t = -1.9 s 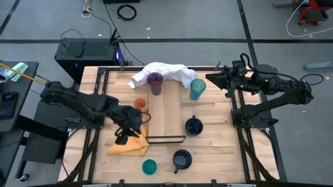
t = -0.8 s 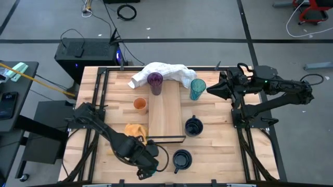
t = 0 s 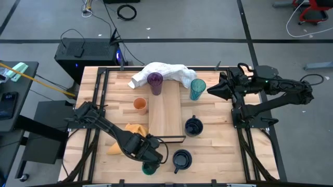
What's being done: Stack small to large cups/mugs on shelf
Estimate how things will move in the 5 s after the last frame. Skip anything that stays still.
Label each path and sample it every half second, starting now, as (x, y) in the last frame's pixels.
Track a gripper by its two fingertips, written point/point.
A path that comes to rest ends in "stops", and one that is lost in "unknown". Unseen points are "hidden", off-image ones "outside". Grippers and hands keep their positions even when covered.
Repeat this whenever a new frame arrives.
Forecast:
solid teal plastic cup: (149, 167) (149, 167) (149, 167) (149, 167) (149, 167) (149, 167) (152, 166) (158, 164) (173, 151) (175, 113) (170, 105)
robot's left gripper: (146, 153)/(150, 160) (145, 159)/(149, 166) (146, 160)/(150, 167) (147, 160)/(150, 166) (148, 161)/(150, 163) (148, 163)/(148, 163) (149, 160)/(149, 160) (152, 152)/(152, 153) (164, 139)/(164, 139) (167, 104)/(167, 104) (153, 88)/(153, 88)

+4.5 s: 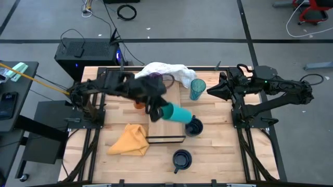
solid teal plastic cup: (175, 113) (170, 105) (165, 98) (156, 94) (146, 97) (148, 99) (151, 99) (153, 99) (153, 100) (155, 100) (156, 101)
robot's left gripper: (167, 104)/(167, 104) (153, 88)/(153, 88) (157, 89)/(157, 90) (155, 89)/(155, 89) (137, 92)/(138, 93) (143, 92)/(143, 92) (151, 93)/(151, 93) (150, 90)/(151, 91) (149, 92)/(150, 92) stops

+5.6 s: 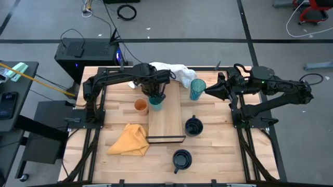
robot's left gripper: (151, 95)/(151, 96) (151, 95)/(151, 95) (151, 97)/(151, 97) (150, 101)/(150, 101) (153, 99)/(153, 99) (153, 98)/(153, 99) (152, 98)/(154, 99) (151, 97)/(155, 100) (148, 95)/(154, 100) (153, 82)/(159, 87) (184, 77)/(185, 86)

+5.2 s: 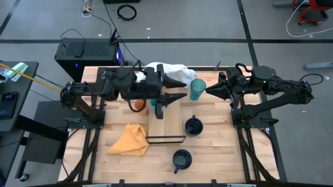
robot's left gripper: (185, 84)/(186, 93) (177, 107)/(177, 113) (157, 110)/(157, 115) (135, 100)/(135, 103) (127, 98)/(127, 101) (127, 98)/(127, 101) (127, 98)/(127, 101) (126, 95)/(126, 98) (126, 93)/(126, 95) stops
robot's right gripper: (206, 91)/(205, 90) (207, 91)/(207, 89) (208, 91)/(207, 89) (208, 111)/(207, 110) (198, 131)/(198, 130) (203, 130)/(202, 129) (208, 114)/(208, 113) (217, 101)/(216, 100) (212, 95)/(211, 94) (211, 101)/(210, 100) (204, 101)/(204, 101)

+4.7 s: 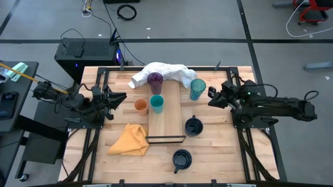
dark navy mug: (194, 127) (194, 127) (194, 127) (194, 127) (194, 127) (194, 127) (194, 127) (192, 126) (192, 124) (194, 124) (192, 119)
robot's right gripper: (208, 103)/(208, 103) (204, 102)/(203, 101) (207, 119)/(206, 118) (204, 132)/(199, 126) (203, 135)/(198, 129) (204, 137)/(199, 131) (199, 136)/(195, 131) (197, 134)/(196, 133) (195, 131)/(195, 130) (198, 128)/(197, 128) (195, 124)/(195, 123)

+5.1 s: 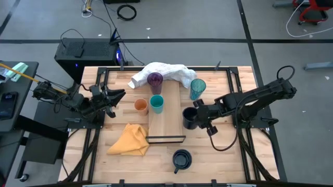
dark navy mug: (191, 118) (183, 112) (181, 116) (179, 120) (174, 124) (168, 123) (161, 123) (159, 125) stops
robot's right gripper: (195, 122)/(195, 121) (189, 118)/(188, 118) (185, 122)/(185, 121) (187, 127)/(187, 127) (182, 129)/(182, 128) (176, 127)/(176, 127) (166, 124)/(166, 124) (166, 129)/(166, 128) stops

